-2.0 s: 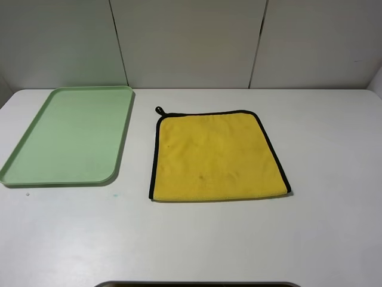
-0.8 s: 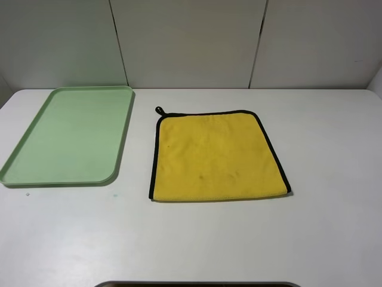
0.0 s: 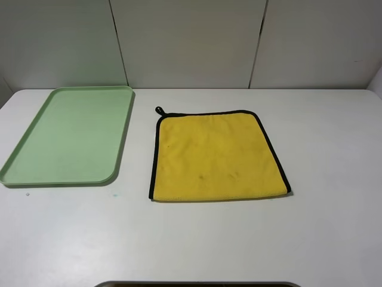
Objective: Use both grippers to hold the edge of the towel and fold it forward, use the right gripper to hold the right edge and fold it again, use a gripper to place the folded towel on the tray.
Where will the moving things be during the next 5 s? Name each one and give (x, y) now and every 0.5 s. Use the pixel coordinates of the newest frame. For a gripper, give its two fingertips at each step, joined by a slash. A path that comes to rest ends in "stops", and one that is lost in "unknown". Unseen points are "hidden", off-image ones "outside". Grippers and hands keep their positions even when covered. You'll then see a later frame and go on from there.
left gripper: outside (47, 154)/(12, 111) (68, 175)/(43, 136) (89, 197)/(74, 161) (110, 218)/(105, 185) (116, 213)/(110, 181) (121, 207)/(115, 177) (133, 202)/(126, 171) (144, 208)/(140, 177) (165, 217)/(162, 186) (169, 225)/(167, 192)
right gripper: outside (320, 151)/(337, 132) (303, 165)/(315, 143) (286, 179)/(293, 154) (269, 193)/(270, 166) (282, 205)/(280, 175) (294, 216)/(289, 185) (295, 224)/(287, 191) stops

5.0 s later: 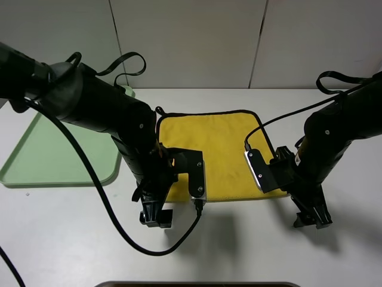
yellow towel with black trim: (216, 157) (216, 157) (216, 161) (217, 165) (218, 167) (219, 168) (221, 164) (224, 166) (229, 171) stops
left gripper: (169, 226)/(168, 193) (170, 226)/(168, 193) (171, 217)/(170, 196) (172, 207)/(172, 198) (172, 203)/(172, 199) (171, 203)/(171, 199) (174, 192)/(174, 187) (170, 194)/(170, 190) (169, 187)/(169, 183) (169, 181)/(169, 176) (170, 174)/(170, 170)
right gripper: (295, 225)/(287, 191) (294, 226)/(286, 192) (286, 216)/(282, 195) (279, 206)/(277, 197) (277, 203)/(277, 198) (280, 204)/(280, 199) (280, 190)/(280, 185) (287, 191)/(287, 186) (295, 202)/(295, 196) (298, 196)/(298, 190) (299, 181)/(299, 175)

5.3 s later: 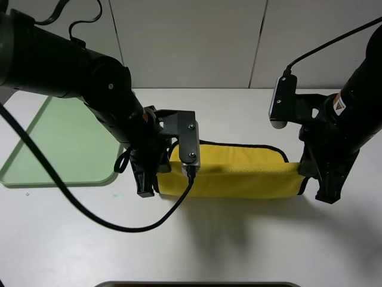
left gripper: (170, 171)/(170, 166) (174, 143)/(173, 139) (179, 141)/(177, 137) (183, 139)/(182, 135) (186, 145)/(183, 133) (193, 148)/(181, 125) stops
right gripper: (299, 173)/(300, 167) (292, 160)/(293, 155) (286, 156)/(287, 151) (282, 158)/(283, 153) (281, 160)/(282, 150) (275, 170)/(281, 147) (300, 157)/(297, 141) outside outside outside outside

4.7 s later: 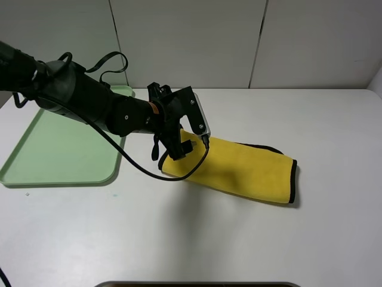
left gripper: (192, 150)/(180, 126) (193, 149)/(179, 127) (201, 149)/(176, 132) (208, 157)/(171, 139) (200, 146)/(157, 147) (185, 135)/(141, 136) (188, 144)/(145, 143) (192, 153)/(151, 152) (192, 157)/(154, 155) (183, 158)/(163, 156) (176, 157)/(170, 155)

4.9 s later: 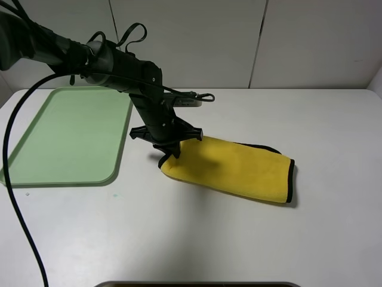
yellow towel with black trim: (227, 169) (222, 167) (201, 162) (179, 157) (172, 156) (177, 160) (181, 163) stops
left gripper: (177, 158)/(171, 156) (173, 153)/(167, 150) (163, 140)/(157, 137) (154, 127)/(148, 124) (160, 128)/(154, 125) (180, 146)/(173, 143) (195, 156)/(182, 153) (193, 143)/(156, 136) (175, 141)/(129, 134) (174, 154)/(129, 150) (174, 161)/(135, 158)

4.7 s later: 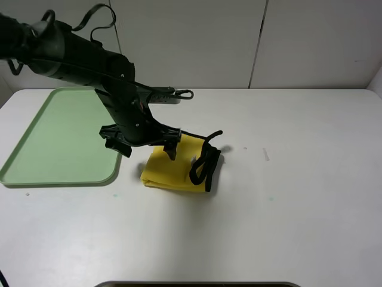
yellow towel with black trim: (181, 161) (181, 162) (181, 162) (176, 163) (136, 149) (98, 139) (76, 137) (73, 140) stops
left gripper: (173, 160)/(128, 157) (175, 162)/(140, 160) (175, 163)/(150, 161) (163, 159)/(154, 156) (123, 141)/(115, 138) (85, 130)/(78, 127) (69, 128)/(49, 127) (67, 123)/(28, 124) (48, 113)/(7, 110) outside outside

